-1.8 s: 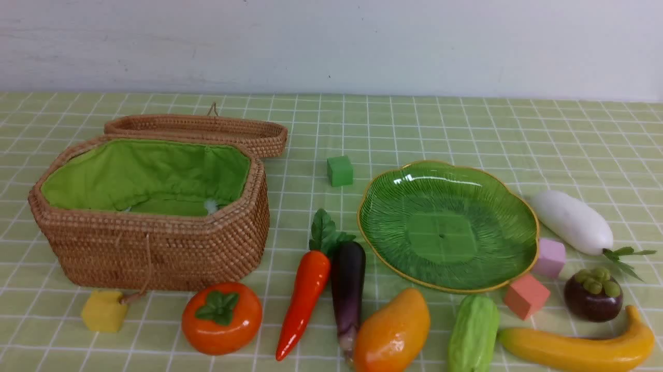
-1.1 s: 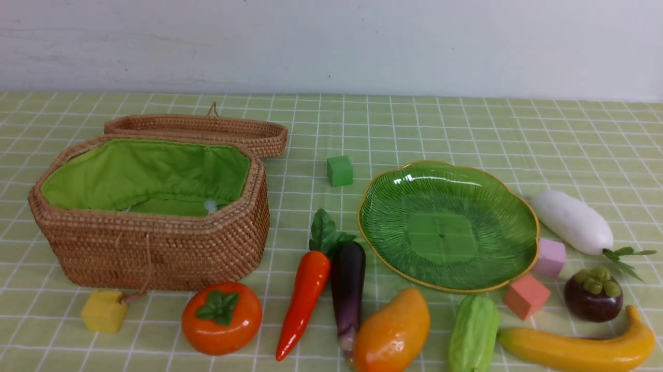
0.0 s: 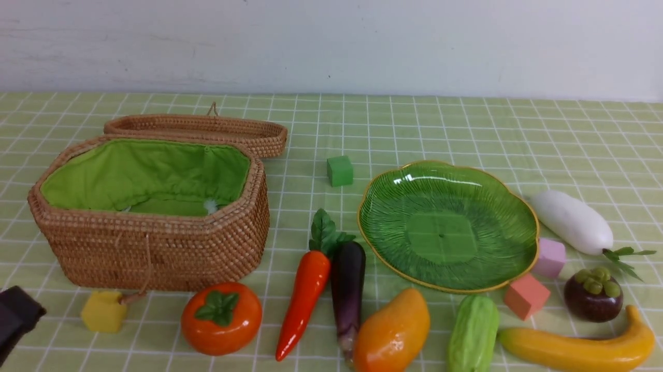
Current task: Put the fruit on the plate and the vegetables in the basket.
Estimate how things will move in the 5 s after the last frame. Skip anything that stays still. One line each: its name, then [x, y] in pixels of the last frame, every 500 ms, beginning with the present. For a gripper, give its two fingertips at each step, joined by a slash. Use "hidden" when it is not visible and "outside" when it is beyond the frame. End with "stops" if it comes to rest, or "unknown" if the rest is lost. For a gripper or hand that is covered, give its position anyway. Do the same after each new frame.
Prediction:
orange persimmon: [222, 318] [222, 318] [222, 318] [222, 318] [222, 318] [222, 318] [222, 318] [235, 308] [228, 322] [213, 338] [253, 314]
robot's left gripper: [26, 304]/[26, 304] [141, 306]/[141, 306] [178, 357]/[178, 357] [168, 315]/[217, 326] [178, 306]/[231, 315] [184, 297]/[236, 307] [173, 296]/[225, 302] [196, 295]/[244, 299] [196, 317]/[235, 317] [170, 336]/[211, 339] [169, 322]/[211, 327]

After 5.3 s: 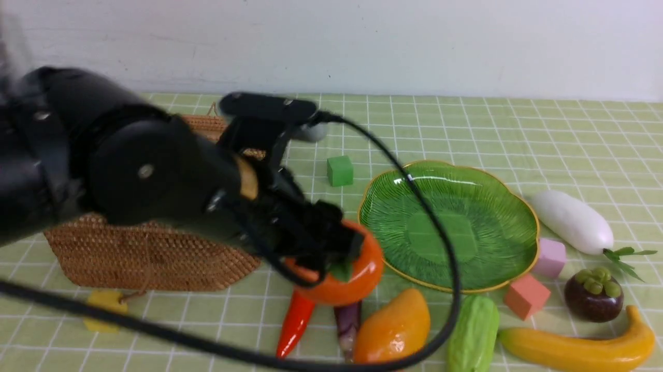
orange persimmon: [337, 263] [421, 220] [425, 225] stops
carrot with green leaves: [309, 287] [309, 287] [309, 287] [309, 287] [309, 287] [311, 286] [316, 285] [317, 278] [322, 212] [325, 170] [311, 151]
orange mango: [393, 333] [393, 333] [393, 333] [393, 333] [393, 333] [395, 334] [399, 336] [410, 337] [395, 340] [390, 341] [390, 341]
robot's left gripper: [287, 244]/[329, 257] [414, 198]/[448, 210] [404, 195]/[450, 215] [384, 145]/[396, 149] [289, 318]/[290, 318] [278, 310]/[318, 331] [284, 322]/[313, 338] [286, 321]/[305, 332] [288, 259]/[310, 268] [278, 229]/[301, 241] [255, 206]/[277, 221]

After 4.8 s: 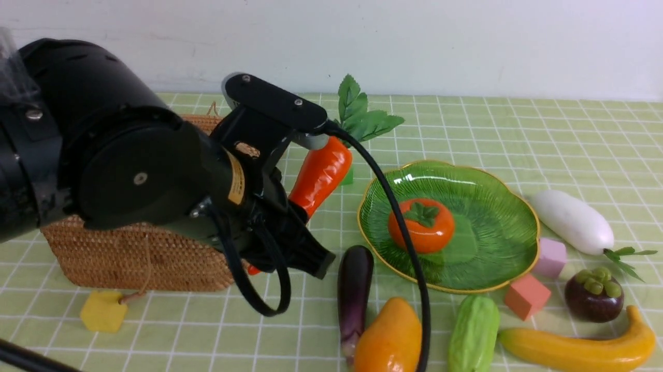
carrot with green leaves: [320, 173] [298, 119] [258, 145] [218, 172] [189, 205] [186, 215] hidden hidden hidden hidden [186, 215]
purple eggplant: [354, 300] [354, 300] [354, 300] [354, 300] [354, 300] [354, 300] [354, 300] [352, 300] [339, 288] [317, 224] [253, 159]
robot's left gripper: [270, 231]/[292, 245] [243, 169]/[265, 185] [121, 115]/[136, 137] [118, 139]/[127, 160] [112, 121]/[133, 168] [309, 260]/[309, 260] [333, 299]/[376, 317] [332, 275]/[369, 291] [333, 289]/[361, 302] [305, 247]/[336, 261] [245, 137]/[272, 166]
robot's right gripper: outside [657, 262]/[659, 257] [657, 270]/[659, 265] [658, 268]/[660, 263] [658, 270]/[660, 264] outside outside outside outside outside outside

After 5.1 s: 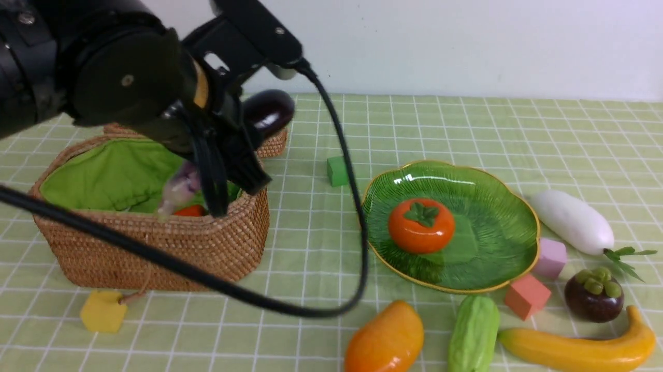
purple eggplant: [228, 146] [139, 147] [153, 178] [182, 203] [182, 204] hidden [182, 204] [182, 204] hidden hidden [182, 204]
orange mango: [384, 341] [382, 340] [382, 340] [382, 340] [382, 340] [382, 340] [382, 340] [372, 323] [421, 268] [482, 225] [480, 242]
robot's left gripper: [214, 128]/[241, 156] [135, 134]/[150, 163] [144, 135]/[159, 172] [160, 120]/[182, 150] [298, 236]/[298, 236] [365, 336]/[379, 351] [368, 322]/outside [355, 329]/outside [393, 220]/[429, 271] [467, 196]/[496, 240] [468, 191]/[499, 235]

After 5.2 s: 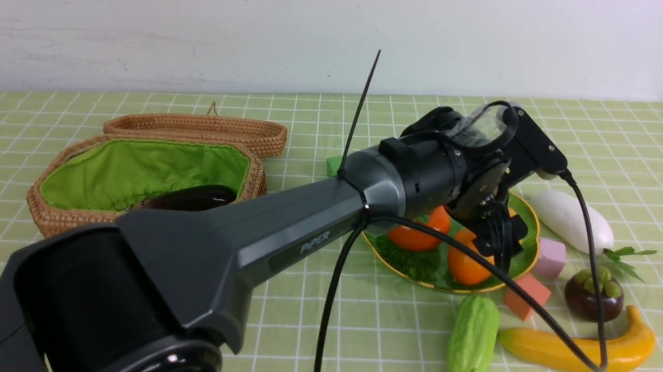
orange mango: [479, 249] [478, 243] [478, 238] [477, 236] [476, 236] [476, 236] [475, 237] [475, 237] [474, 237] [474, 237] hidden
light green gourd: [473, 338] [473, 338] [473, 338] [473, 338] [473, 338] [473, 338] [473, 339] [473, 340] [485, 344] [484, 342] [405, 303]
robot's left gripper: [467, 189]/[501, 235] [464, 173]/[495, 211] [460, 148]/[460, 148] [323, 188]/[323, 188] [180, 314]/[180, 314] [133, 314]/[133, 314] [134, 318]/[134, 318] [134, 318]/[134, 318] [131, 325]/[131, 325] [136, 332]/[136, 332] [107, 292]/[107, 292]
robot's right gripper: outside outside outside outside [585, 304]/[590, 303] [499, 332]/[531, 334] [446, 346]/[504, 353] [445, 354]/[488, 360] [452, 365]/[497, 371] outside [388, 340]/[435, 329]

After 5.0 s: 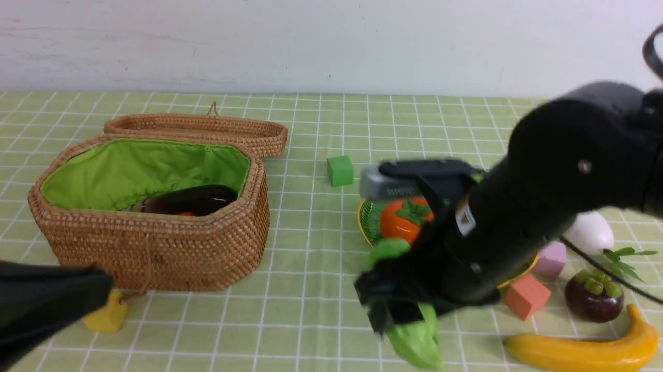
light green gourd: [405, 303] [224, 144] [167, 118] [133, 152] [98, 195] stops
yellow banana: [587, 349] [587, 349] [587, 349] [587, 349] [587, 349] [587, 349] [587, 349] [587, 349] [591, 355] [598, 361] [603, 365]
robot's left gripper: [107, 292]/[107, 292] outside outside outside outside [167, 371]/[167, 371] outside outside outside outside [211, 350]/[212, 350]
robot's right gripper: [388, 340]/[435, 329] [194, 152]/[229, 129] [150, 145]/[179, 118] [157, 162]/[194, 120] [276, 132]/[284, 125] [474, 195]/[474, 195] outside outside/[602, 349] outside/[584, 351] outside/[587, 371] [561, 333]/[578, 315]

